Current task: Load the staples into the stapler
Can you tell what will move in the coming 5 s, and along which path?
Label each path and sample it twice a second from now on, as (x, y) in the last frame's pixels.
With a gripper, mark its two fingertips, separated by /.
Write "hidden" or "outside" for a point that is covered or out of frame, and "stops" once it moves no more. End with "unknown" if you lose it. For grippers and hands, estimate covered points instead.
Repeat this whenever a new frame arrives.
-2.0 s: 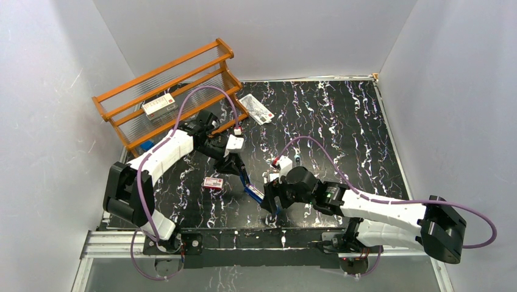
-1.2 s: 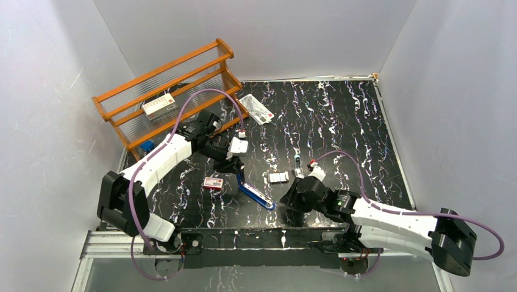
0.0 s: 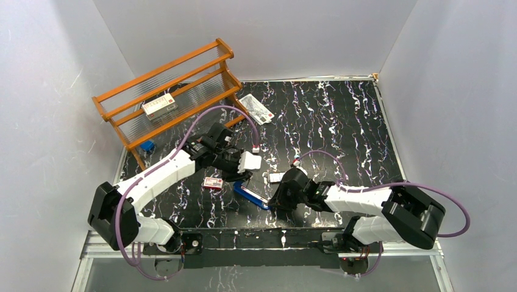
large blue stapler: (251, 195) (248, 201) (246, 200) (245, 204) stops
robot's left gripper: (248, 174)/(247, 180) (254, 183)/(252, 189) (255, 189)/(254, 195) (257, 197)/(256, 203) (258, 200)/(257, 206) (260, 194)/(254, 217) (249, 173)/(255, 197) (227, 166)/(249, 173) (225, 179)/(247, 183) (226, 177)/(248, 180) (238, 179)/(257, 183)
robot's right gripper: (269, 202)/(273, 204) (267, 202)/(270, 203) (266, 201)/(270, 203) (269, 200)/(273, 201) (272, 199)/(276, 201) (270, 196)/(277, 198) (260, 200)/(271, 200) (262, 204)/(268, 205) (258, 203)/(265, 203) (260, 181)/(273, 180) (288, 161)/(310, 162)

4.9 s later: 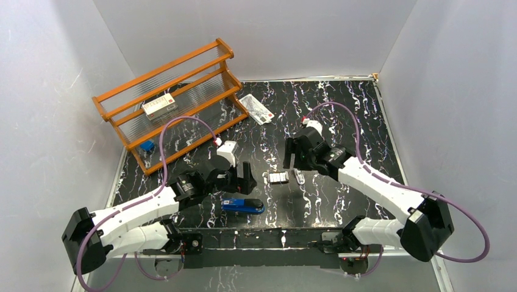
small light-blue stapler: (299, 173) (299, 173) (299, 173) (299, 173) (297, 177) (291, 185) (282, 196) (279, 196) stops
robot's left gripper: (237, 178)/(256, 182) (242, 181)/(261, 185) (242, 182)/(261, 187) (246, 182)/(265, 186) (260, 187)/(274, 189) (256, 186)/(270, 187) (246, 177)/(259, 175) (242, 180)/(255, 178) (244, 180)/(258, 178) (257, 176)/(270, 175) (262, 179)/(276, 178)
robot's right gripper: (285, 162)/(306, 163) (294, 160)/(312, 158) (293, 160)/(302, 158) (295, 160)/(301, 159) (295, 162)/(301, 162) (287, 172)/(293, 171) (274, 185)/(280, 182) (269, 185)/(275, 181) (265, 183)/(278, 175) (274, 181)/(288, 179) (284, 205)/(293, 208)

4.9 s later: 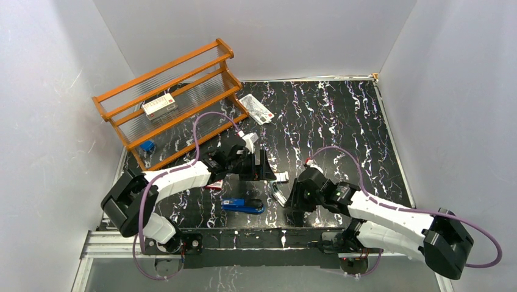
small light-blue stapler: (278, 194) (276, 192) (275, 190) (276, 190) (276, 190) (275, 190) (274, 190) (275, 192) (272, 191) (266, 187) (265, 186)
robot's left gripper: (262, 179)/(276, 178) (263, 181)/(276, 181) (256, 180)/(270, 180) (257, 180)/(269, 179) (261, 183)/(266, 182) (264, 184)/(267, 184) (265, 180)/(268, 180) (269, 181)/(272, 182) (268, 180)/(270, 181) (261, 179)/(263, 180) (259, 178)/(262, 178)
robot's right gripper: (285, 204)/(293, 206) (278, 204)/(287, 207) (280, 194)/(288, 196) (287, 189)/(295, 191) (286, 190)/(292, 191) (284, 191)/(288, 192) (283, 191)/(287, 191) (283, 190)/(287, 191) (285, 188)/(291, 189) (280, 189)/(287, 190) (273, 187)/(281, 188)

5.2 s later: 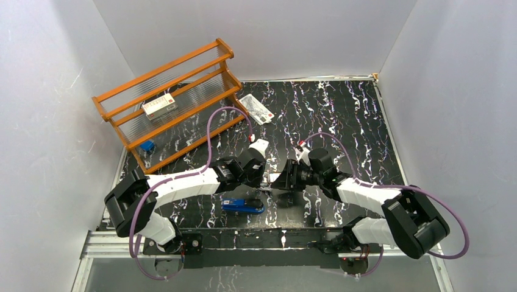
robot's left gripper: (259, 177)/(262, 178) (260, 177)/(263, 178) (261, 178)/(265, 180) (262, 179)/(267, 181) (265, 180)/(272, 183) (255, 173)/(270, 176) (254, 180)/(268, 181) (257, 185)/(267, 185) (258, 187)/(268, 188) (259, 185)/(268, 186) (264, 181)/(269, 181)

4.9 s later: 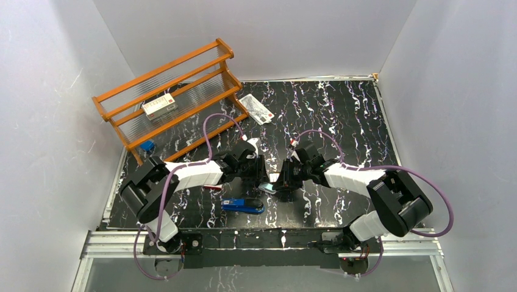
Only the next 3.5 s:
robot's left gripper: (264, 182)/(269, 182) (264, 180)/(268, 181) (258, 177)/(268, 178) (261, 185)/(269, 186) (262, 187)/(268, 188) (256, 179)/(266, 180) (221, 154)/(242, 155) (158, 147)/(182, 144)
robot's right gripper: (274, 189)/(277, 190) (273, 189)/(276, 190) (271, 182)/(280, 182) (273, 184)/(279, 185) (275, 187)/(277, 187) (273, 173)/(278, 172) (301, 153)/(315, 151) (331, 135)/(361, 133)

